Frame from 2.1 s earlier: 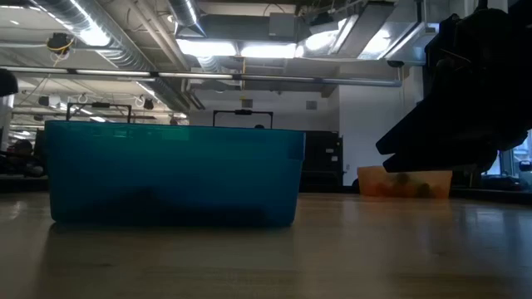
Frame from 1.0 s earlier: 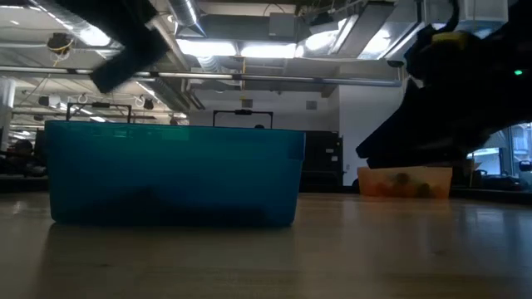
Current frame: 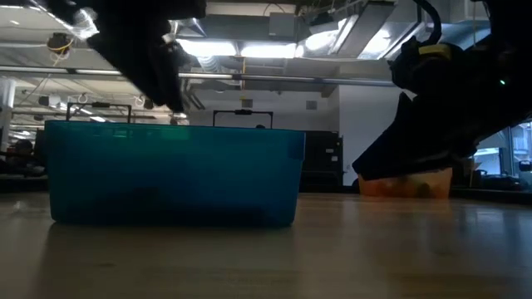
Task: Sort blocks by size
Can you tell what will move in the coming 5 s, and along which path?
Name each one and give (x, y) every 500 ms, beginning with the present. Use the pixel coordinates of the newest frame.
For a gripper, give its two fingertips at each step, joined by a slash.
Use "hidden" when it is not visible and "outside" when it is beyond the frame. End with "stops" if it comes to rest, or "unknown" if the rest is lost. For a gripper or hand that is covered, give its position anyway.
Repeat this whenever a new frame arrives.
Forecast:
robot's left gripper: (179, 112)/(164, 106) (181, 94)/(186, 99) (164, 148)/(173, 151) (155, 175)/(165, 179) (156, 186)/(166, 190) (161, 185)/(165, 187) (193, 133)/(197, 131) (194, 80)/(189, 72) (218, 114)/(210, 107) (225, 144)/(215, 133) (191, 83)/(193, 78)
robot's right gripper: (354, 170)/(363, 177) (349, 160)/(361, 164) (351, 162)/(364, 166) (352, 165)/(364, 169) (353, 166)/(365, 170) stops

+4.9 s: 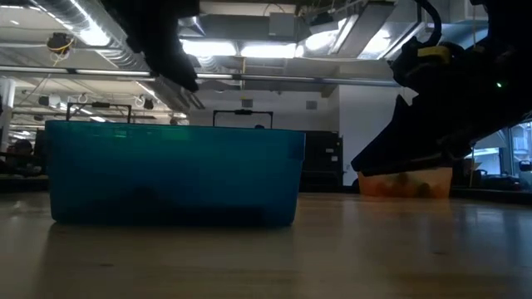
dark blue rectangular block: hidden hidden hidden hidden hidden hidden (192, 130) (197, 84) (213, 82) hidden hidden
robot's left gripper: (197, 90)/(194, 81) (172, 92)/(182, 95) (158, 139)/(170, 144) (151, 173)/(163, 177) (156, 183)/(167, 186) (159, 185)/(163, 187) (178, 155)/(181, 156) (204, 90)/(203, 83) (219, 67)/(212, 55) (232, 155)/(229, 151) (233, 142)/(226, 131)

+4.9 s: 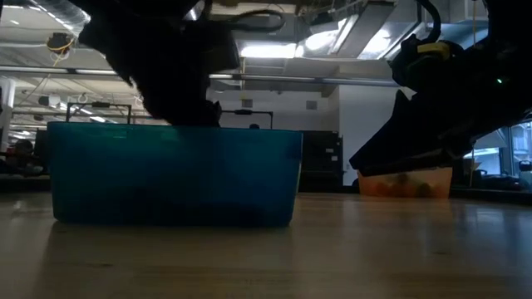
flat yellow block: hidden hidden hidden hidden hidden hidden hidden (520, 218) (494, 188) (376, 108) (247, 91)
robot's left gripper: (234, 159)/(228, 151) (184, 78)/(162, 60) (152, 75)/(118, 51) (141, 81)/(103, 58) (142, 78)/(104, 55) (142, 78)/(105, 55) (141, 81)/(104, 59) (142, 82)/(104, 60) (142, 82)/(104, 60) (142, 82)/(105, 60) (143, 78)/(106, 53)
robot's right gripper: (351, 166)/(361, 173) (358, 149)/(363, 160) (515, 60)/(505, 109) outside outside outside outside outside outside (383, 103)/(386, 109) (243, 102)/(249, 106)

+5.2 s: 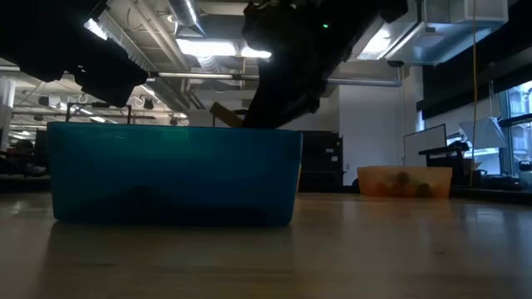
robot's left gripper: (143, 77)/(106, 53) (143, 78)/(106, 55) (145, 83)/(109, 60) (148, 86)/(115, 65) (148, 86)/(115, 65) (148, 86)/(115, 65) (148, 86)/(115, 65) (148, 86)/(115, 65) (148, 87)/(115, 66) stops
robot's right gripper: (246, 132)/(252, 135) (261, 122)/(272, 132) (457, 95)/(459, 92) outside outside outside outside outside outside outside (498, 180)/(501, 181)

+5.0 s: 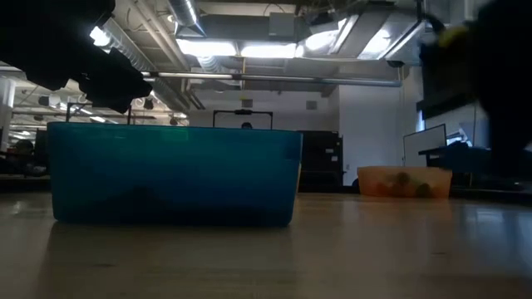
dark blue rectangular block: (486, 161) (272, 22) (230, 90) hidden hidden hidden hidden hidden hidden hidden hidden
robot's right gripper: (498, 180)/(501, 181) (268, 31)/(271, 43) (225, 97)/(228, 104) (226, 104)/(233, 124) (327, 46)/(325, 81) outside outside outside outside outside outside

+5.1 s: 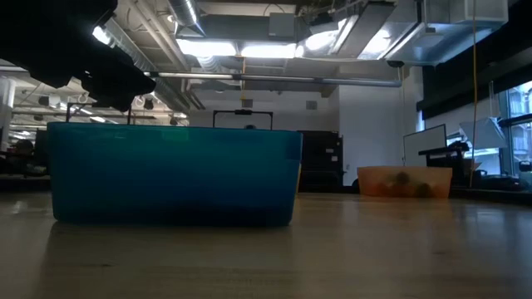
dark green rectangular block: hidden hidden hidden hidden (302, 97) (244, 113) hidden hidden hidden hidden hidden
robot's right gripper: outside outside outside outside (290, 63)/(295, 68) (239, 101)/(244, 103) (230, 101)/(245, 109) (267, 59)/(281, 78) (427, 99)/(432, 120) outside outside

